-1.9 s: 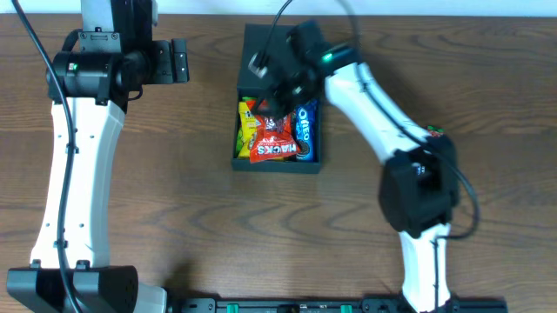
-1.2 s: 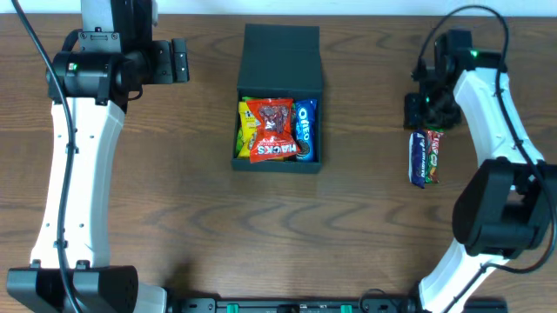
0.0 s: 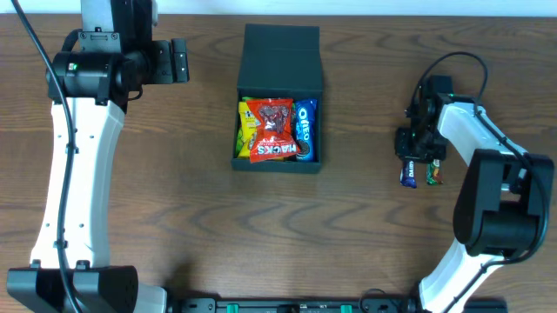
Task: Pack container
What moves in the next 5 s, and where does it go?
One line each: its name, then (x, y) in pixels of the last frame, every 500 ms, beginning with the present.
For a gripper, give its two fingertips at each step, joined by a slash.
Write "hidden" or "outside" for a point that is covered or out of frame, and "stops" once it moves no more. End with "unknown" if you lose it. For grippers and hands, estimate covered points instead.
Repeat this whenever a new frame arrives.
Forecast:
blue Dairy Milk bar: (409, 159) (360, 144) (310, 129) (300, 125) stops
red and green KitKat bar: (433, 156) hidden hidden hidden (433, 156) (433, 156) (433, 156) (434, 156) (429, 142) (382, 93) (337, 110)
right gripper: (403, 156)/(416, 157) (355, 135)/(367, 136) (306, 113)/(319, 115) (347, 111)/(376, 119) (406, 115)/(451, 124) (426, 142)/(456, 146) (426, 151)/(446, 154) (429, 154)/(443, 156) (422, 140)/(435, 143) (375, 92)/(389, 93) (327, 102)/(345, 104)

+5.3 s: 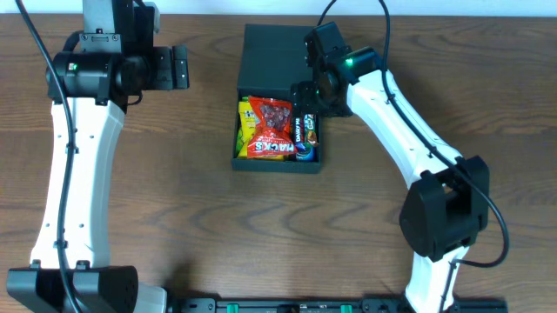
dark green hinged box lid: (280, 57) (280, 57) (280, 57) (280, 57) (280, 57) (280, 52) (281, 42) (279, 87) (277, 130) stops
left gripper: (185, 75)/(106, 75) (194, 67)/(170, 69) (217, 65)/(213, 68) (232, 71)/(229, 74) (237, 70)/(235, 73) (238, 62)/(237, 65) (238, 43)/(238, 47) (239, 37)/(239, 41) (224, 73)/(223, 77) (248, 115)/(245, 119) (259, 133)/(255, 136)
right gripper: (298, 108)/(319, 110) (323, 88)/(333, 90) (341, 79)/(345, 82) (334, 81)/(337, 84) (324, 78)/(326, 82) (322, 68)/(324, 72) (325, 49)/(326, 53) (324, 51)/(324, 55) (337, 70)/(339, 74) (329, 107)/(333, 111) (320, 147)/(325, 150)

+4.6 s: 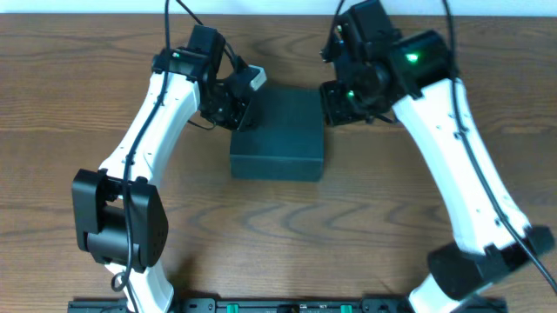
left gripper: (255, 124)/(252, 128) (260, 135)/(256, 138) (264, 143)/(260, 147) (265, 143)/(260, 147) (256, 151)/(251, 156) (243, 197)/(237, 197) (246, 226)/(222, 208) (236, 217)/(189, 193) (208, 200)/(150, 193) (205, 198)/(146, 196) (203, 196)/(144, 196)
right gripper: (326, 116)/(331, 119) (319, 155)/(323, 158) (312, 183)/(314, 187) (301, 170)/(304, 174) (308, 185)/(311, 185) (338, 232)/(343, 229) (347, 259)/(368, 249) (339, 262)/(376, 245) stops

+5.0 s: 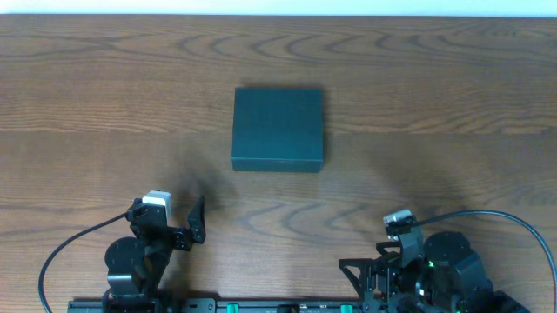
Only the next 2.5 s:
right gripper: (339, 262)/(376, 245) (337, 256)/(375, 239) (335, 251)/(375, 232) (333, 247)/(374, 227) stops

